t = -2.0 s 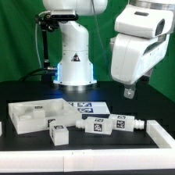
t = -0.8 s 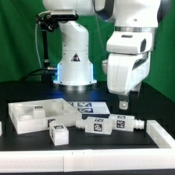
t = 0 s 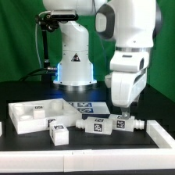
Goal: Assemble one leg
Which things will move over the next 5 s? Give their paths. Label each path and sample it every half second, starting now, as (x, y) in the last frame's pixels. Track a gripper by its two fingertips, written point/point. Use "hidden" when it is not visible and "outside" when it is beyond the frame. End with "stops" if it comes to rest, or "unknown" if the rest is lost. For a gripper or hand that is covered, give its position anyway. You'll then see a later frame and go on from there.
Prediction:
white table leg with tags: (125, 123) (126, 121) (126, 120) (123, 110) (123, 104) (126, 106) (130, 109) stops
gripper: (127, 118)/(133, 110) (128, 128)/(134, 119) (129, 125)/(132, 121) (127, 114)/(130, 110) (127, 108)/(130, 104) (136, 111)/(139, 108) (133, 113)/(138, 108) (125, 98)/(132, 92) (109, 95)/(117, 89) (98, 107)/(105, 99) (97, 108)/(105, 100)

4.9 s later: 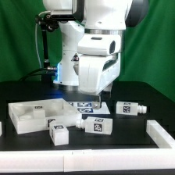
white table leg with tags: (96, 126) (96, 126) (97, 122) (100, 112) (103, 102) (101, 100) (100, 102) (98, 108) stops
gripper: (97, 108)/(105, 99) (96, 125)/(104, 115) (94, 134)/(103, 123) (98, 131)/(101, 126) (105, 106)/(108, 103) (103, 103)/(107, 100) (98, 104)/(102, 101) (99, 112)/(102, 108) (96, 113)/(104, 107) (80, 99)/(92, 91) (77, 100)/(89, 92)

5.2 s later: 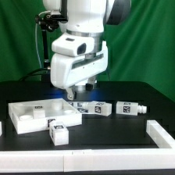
white table leg with tags: (39, 112) (39, 112) (39, 112) (39, 112) (39, 112) (39, 112) (39, 112) (36, 111) (36, 106) (53, 95) (80, 102)
white square tabletop: (44, 115) (44, 115) (44, 115) (44, 115) (44, 115) (44, 115) (44, 115) (44, 113) (46, 109) (64, 100) (83, 106)
gripper: (72, 98)/(87, 91) (63, 94)/(79, 87) (39, 94)/(57, 88) (14, 99)/(34, 92) (3, 107)/(26, 100) outside/(21, 112) (3, 120)/(22, 114) (11, 117)/(13, 117) (11, 117)/(13, 116) (35, 98)/(37, 98) (41, 103)/(43, 103)

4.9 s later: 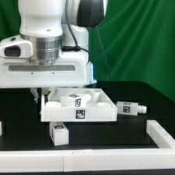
white table leg with tags: (59, 133) (59, 133) (59, 133) (59, 133) (57, 133) (55, 134) (53, 134) stops
white table leg with tags: (75, 101) (99, 107) (117, 118) (127, 128) (131, 134) (132, 136) (132, 137) stops
white square tabletop: (77, 105) (100, 112) (109, 121) (118, 129) (122, 133) (122, 135) (122, 137) stops
gripper: (41, 103)/(43, 103) (61, 111)/(63, 111) (66, 116)/(69, 116) (78, 125)/(81, 125) (81, 135)/(83, 135) (79, 135)/(85, 136) (65, 128)/(94, 129) (37, 108)/(69, 108) (29, 114)/(61, 115) (21, 118)/(55, 120) (33, 114)/(64, 117)

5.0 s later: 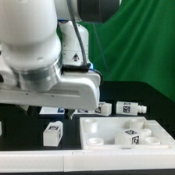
white table leg with tags: (53, 134) (53, 134) (53, 134) (53, 134) (52, 134) (51, 134) (49, 133) (52, 122) (70, 104) (108, 96) (135, 92)
gripper: (33, 114)/(64, 117) (34, 116)/(65, 119) (34, 124)/(63, 128) (38, 131)/(66, 135) (38, 132)/(66, 135) (33, 128)/(61, 132) (40, 130)/(52, 132) (45, 117)/(59, 118) (59, 103)/(74, 104) (106, 86)/(121, 86) (127, 78)/(143, 77)

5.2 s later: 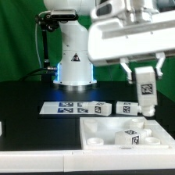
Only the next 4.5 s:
white table leg with tags: (146, 90) (161, 99) (146, 105) (149, 112) (155, 120) (154, 123) (153, 125) stops
gripper: (139, 82)/(155, 80) (151, 90)/(166, 88) (137, 96)/(152, 96) (141, 102)/(156, 103) (149, 110)/(163, 110) (145, 116)/(159, 116) (142, 116)/(161, 116) (133, 110)/(166, 109) (137, 112)/(172, 111) (141, 117)/(169, 117)

